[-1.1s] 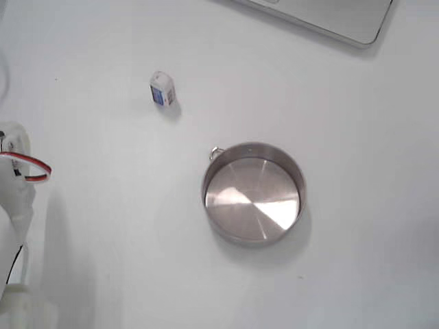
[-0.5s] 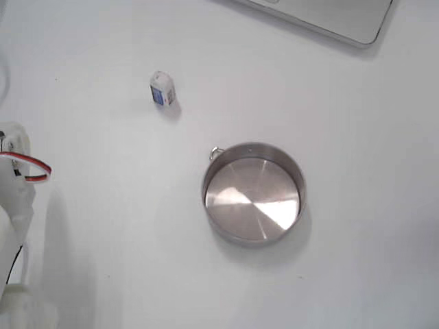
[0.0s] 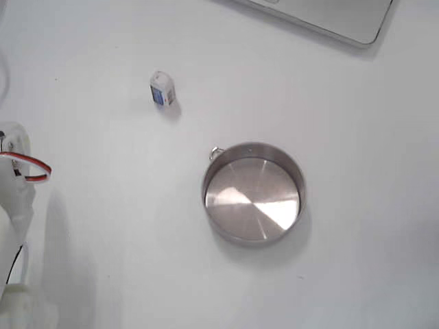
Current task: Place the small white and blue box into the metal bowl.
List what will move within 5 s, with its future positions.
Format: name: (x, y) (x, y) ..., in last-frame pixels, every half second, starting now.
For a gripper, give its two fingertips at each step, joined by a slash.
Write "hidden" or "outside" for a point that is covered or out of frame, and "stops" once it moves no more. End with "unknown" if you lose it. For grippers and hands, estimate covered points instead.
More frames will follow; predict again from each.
white robot gripper: outside outside outside outside (87, 75)/(95, 77) (131, 75)/(137, 78) (157, 77)/(164, 80) (157, 81)/(193, 90) (149, 102)/(188, 112) (145, 92)/(193, 104) (144, 83)/(192, 93)

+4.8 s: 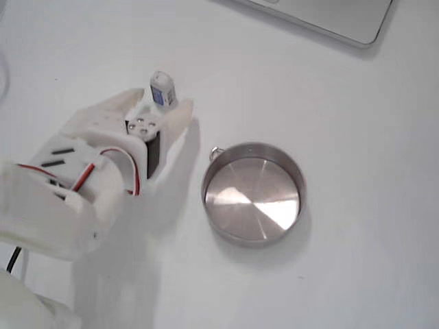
small white and blue box: (163, 88) (163, 88) (163, 88) (161, 90) (171, 95) (212, 117) (229, 135) (238, 152) (248, 169) stops
white robot gripper: (143, 90)/(190, 100) (147, 73)/(195, 83) (151, 74)/(197, 83) (153, 76)/(183, 82) (166, 81)/(190, 88) (209, 99)/(232, 111) (177, 86)/(207, 84) (124, 64)/(162, 43) (71, 43)/(118, 3) outside outside

